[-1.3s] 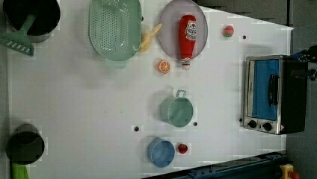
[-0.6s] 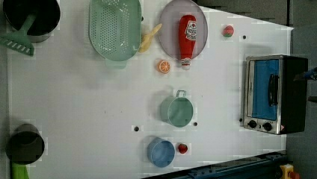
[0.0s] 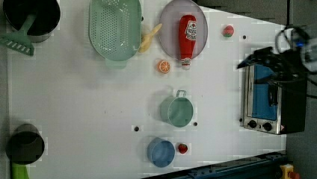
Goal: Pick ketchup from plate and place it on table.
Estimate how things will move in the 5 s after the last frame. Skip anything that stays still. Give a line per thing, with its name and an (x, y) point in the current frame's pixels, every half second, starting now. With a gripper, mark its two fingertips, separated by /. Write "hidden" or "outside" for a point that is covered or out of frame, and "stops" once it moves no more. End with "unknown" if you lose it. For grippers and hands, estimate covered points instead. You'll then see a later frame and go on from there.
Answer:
red plush ketchup bottle: (187, 40) (187, 40) (187, 40) (186, 36) (185, 32) (186, 28) (195, 30) (224, 37) (259, 45) (228, 82) (209, 98)
black robot gripper: (237, 67)/(254, 82) (212, 60)/(228, 70) (194, 49)/(210, 56) (185, 41)/(198, 47) (179, 39)/(192, 44) (179, 37)/(192, 40) (190, 36)/(202, 39) (218, 42)/(230, 44) (251, 50)/(263, 51) (221, 86)/(233, 88) (203, 102)/(215, 105)

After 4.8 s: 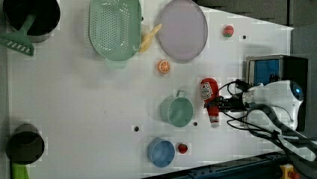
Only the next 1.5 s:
red plush ketchup bottle: (211, 100) (207, 96) (205, 96) (204, 96)
black robot gripper: (204, 105)/(215, 105) (204, 98)/(215, 103) (242, 80)/(250, 94) (281, 62)/(285, 84)

